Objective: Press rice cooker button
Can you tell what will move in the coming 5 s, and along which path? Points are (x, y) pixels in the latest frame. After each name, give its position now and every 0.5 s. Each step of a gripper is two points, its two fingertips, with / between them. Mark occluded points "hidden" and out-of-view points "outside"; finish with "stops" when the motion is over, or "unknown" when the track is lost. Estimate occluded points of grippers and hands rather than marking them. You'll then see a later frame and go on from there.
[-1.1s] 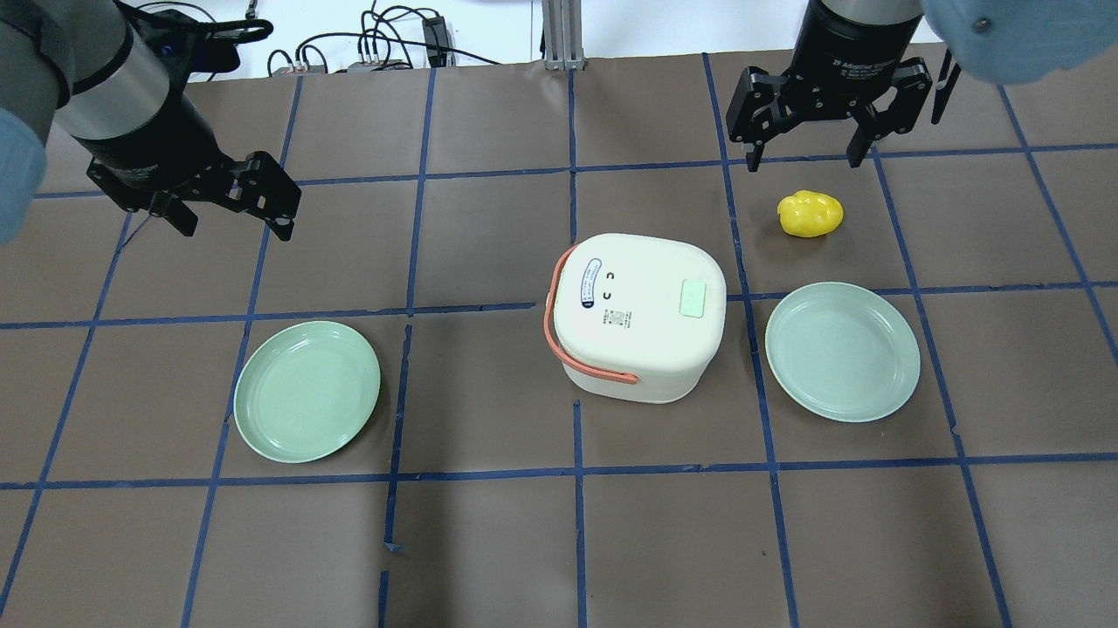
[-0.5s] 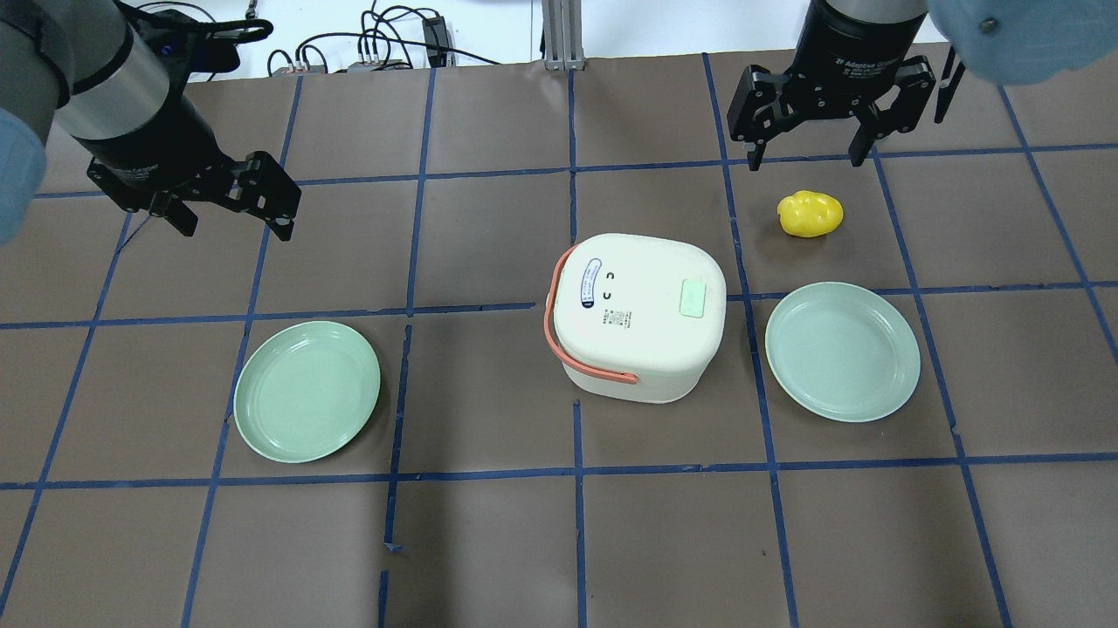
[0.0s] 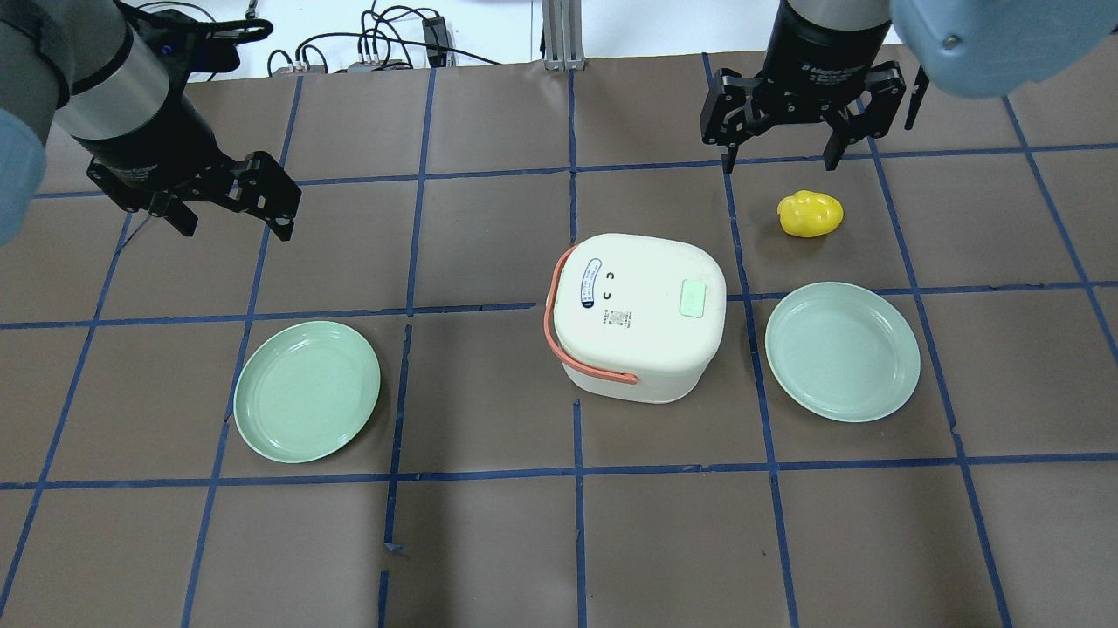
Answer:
right gripper: (728, 171)/(830, 167) (686, 218)/(774, 220) (700, 247)/(730, 248) (704, 257)/(712, 257) (696, 275)/(705, 275) (693, 286)/(701, 286) (692, 291)/(701, 291) (692, 297)/(700, 297) (691, 303)/(699, 303) (688, 295)/(705, 296) (676, 244)/(730, 247)

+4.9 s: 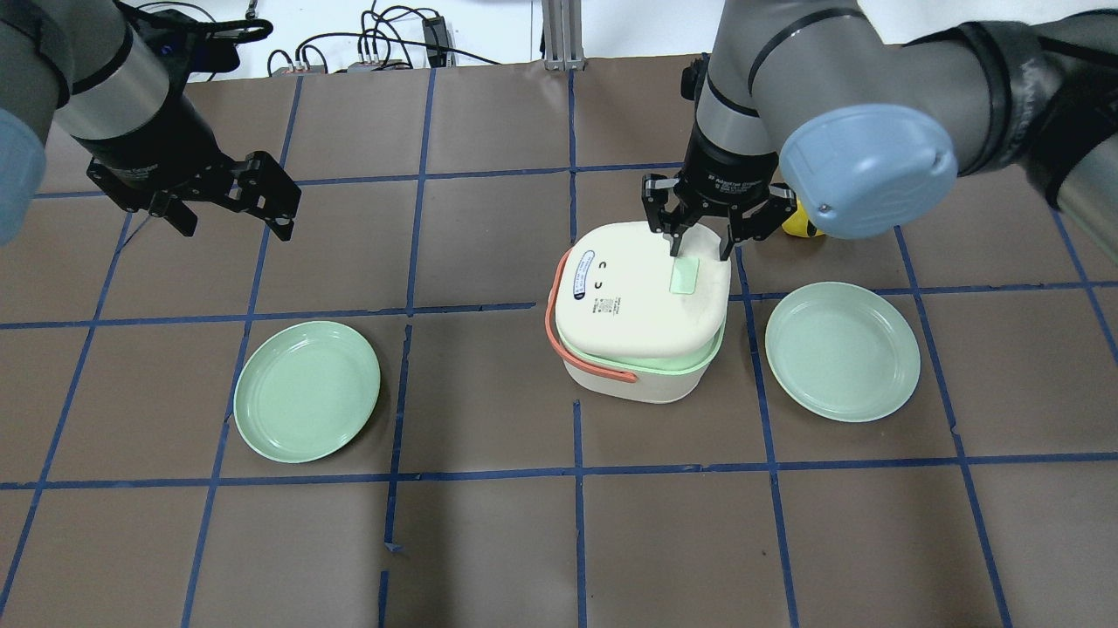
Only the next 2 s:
right gripper: (674, 255)/(723, 258) (689, 163)/(777, 166) (712, 143)/(813, 144) (717, 147)/(817, 147) (718, 152)/(817, 152)

